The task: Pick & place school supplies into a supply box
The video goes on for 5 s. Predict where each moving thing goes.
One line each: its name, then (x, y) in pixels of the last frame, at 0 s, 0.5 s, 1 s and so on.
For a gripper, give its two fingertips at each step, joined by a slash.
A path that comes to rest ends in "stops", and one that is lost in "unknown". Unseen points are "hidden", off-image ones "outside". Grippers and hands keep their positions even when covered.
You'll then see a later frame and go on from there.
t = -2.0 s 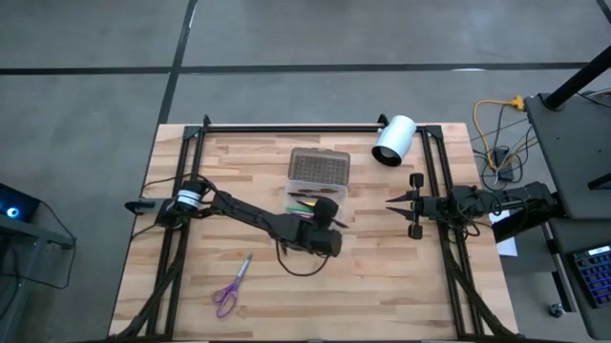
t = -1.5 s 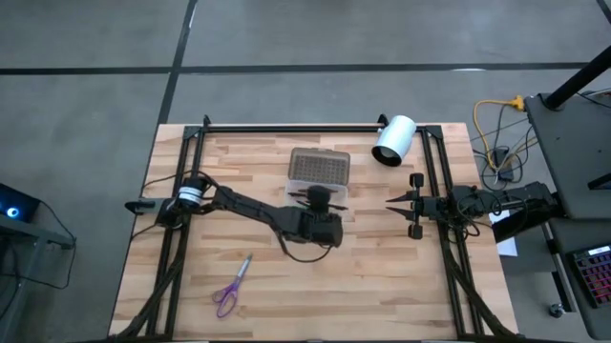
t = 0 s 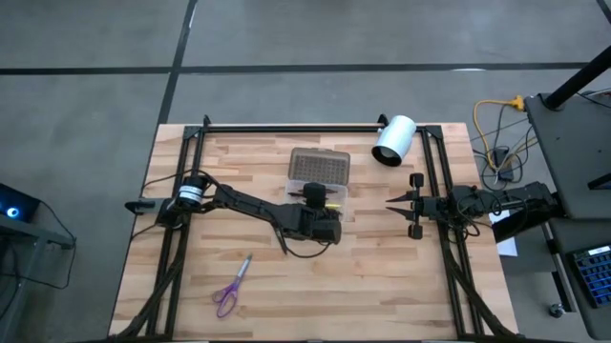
black pen: (278, 235) (278, 235) (278, 235) (278, 235) (278, 235) (278, 235) hidden hidden (278, 236) (283, 237) (302, 234)
robot's left gripper: (322, 198)/(322, 203) (321, 205)/(320, 210) (314, 218)/(313, 223) (303, 248)/(300, 253) (286, 246)/(282, 249) (282, 238)/(278, 241) (284, 240)/(279, 242) (285, 237)/(280, 239) (284, 238)/(280, 240) (286, 244)/(285, 244) (303, 246)/(302, 246)

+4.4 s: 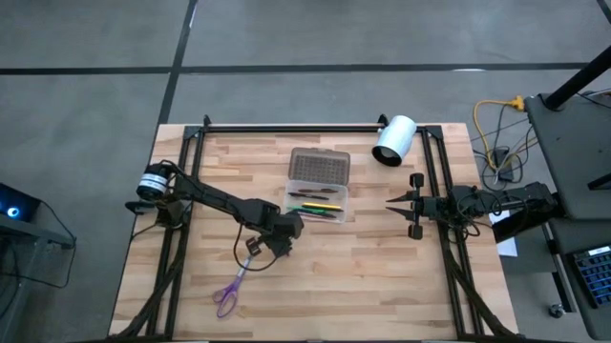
black pen: (280, 237) (298, 235) (313, 225) (318, 205) (315, 194) stops
robot's left gripper: (284, 242)/(283, 243) (299, 249)/(299, 249) (323, 227)/(323, 227) (323, 194)/(323, 194) (322, 190)/(321, 191) (322, 189)/(321, 192) (322, 197)/(322, 201) (301, 223)/(301, 227) (276, 245)/(277, 250) (260, 262)/(261, 266) (249, 261)/(251, 265)

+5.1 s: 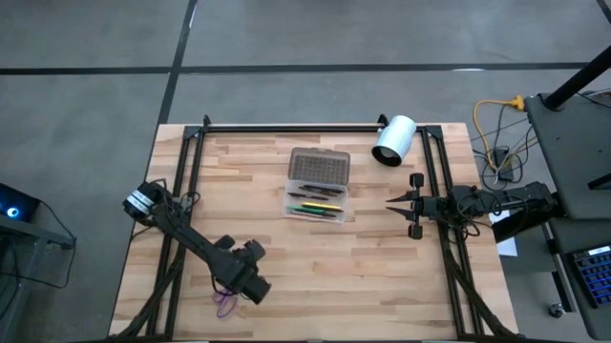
purple scissors: (232, 289) (232, 289) (232, 289) (235, 292) (241, 296) (240, 294) (235, 288) (229, 282) hidden (254, 222) (269, 211)
robot's left gripper: (246, 262)/(248, 265) (243, 267)/(246, 270) (243, 268)/(245, 271) (245, 270)/(248, 273) (252, 276)/(254, 279) (250, 275)/(253, 278) (243, 271)/(245, 274) (243, 271)/(244, 272) (249, 249)/(249, 249) (266, 228)/(266, 228) (290, 216)/(290, 216)

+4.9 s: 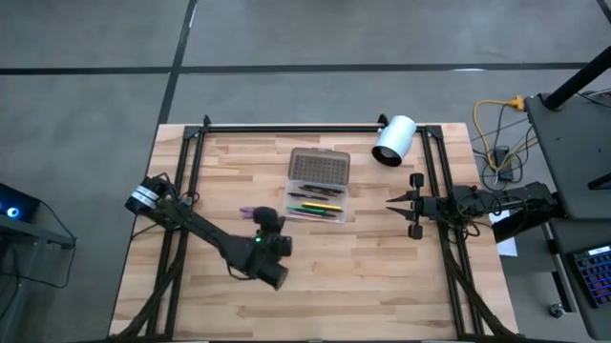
purple scissors: (264, 214) (289, 198) (299, 191) (302, 192) (305, 193) stops
robot's left gripper: (284, 218)/(284, 218) (306, 205)/(306, 205) (318, 199)/(318, 199) (325, 203)/(325, 203) (326, 204)/(326, 204) (324, 198)/(324, 198) (324, 198)/(324, 198) (324, 197)/(323, 200) (325, 199)/(324, 202) (329, 207)/(329, 210) (332, 209)/(332, 212)

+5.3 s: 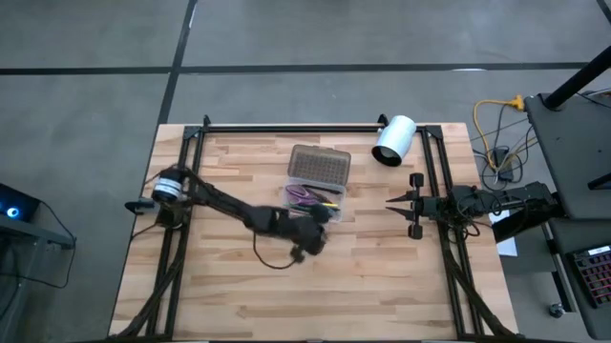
robot's left gripper: (331, 230)/(329, 233) (314, 173)/(314, 177) (300, 187)/(300, 191) (252, 184)/(252, 188) (233, 186)/(233, 191) (246, 199)/(246, 203) (249, 206)/(249, 210) stops

